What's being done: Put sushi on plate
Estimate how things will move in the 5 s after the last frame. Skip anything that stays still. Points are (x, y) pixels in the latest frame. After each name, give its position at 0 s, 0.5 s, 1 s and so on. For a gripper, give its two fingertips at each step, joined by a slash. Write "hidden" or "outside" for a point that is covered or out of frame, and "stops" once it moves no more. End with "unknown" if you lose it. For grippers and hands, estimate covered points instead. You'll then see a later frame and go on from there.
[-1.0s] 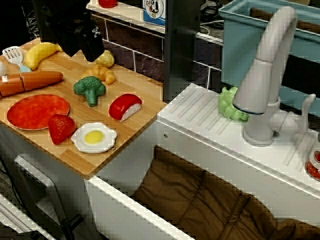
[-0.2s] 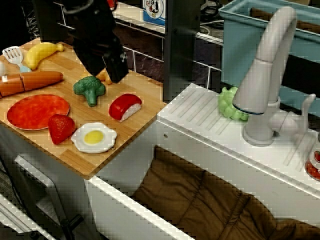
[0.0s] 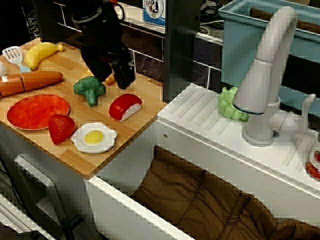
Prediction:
red and white sushi: (125, 107) (125, 107) (125, 107) (126, 108) (126, 108) (124, 109) (114, 110) (114, 109) (122, 94) (104, 41) (22, 44)
black robot gripper: (102, 81)/(124, 88) (112, 91)/(134, 100) (118, 97)/(139, 106) (118, 95)/(139, 104) (109, 105)/(130, 115) (103, 116)/(120, 122) (94, 119)/(111, 125) (94, 116)/(112, 121) (102, 101)/(119, 104) (78, 43)/(96, 45) (0, 46)/(7, 47)

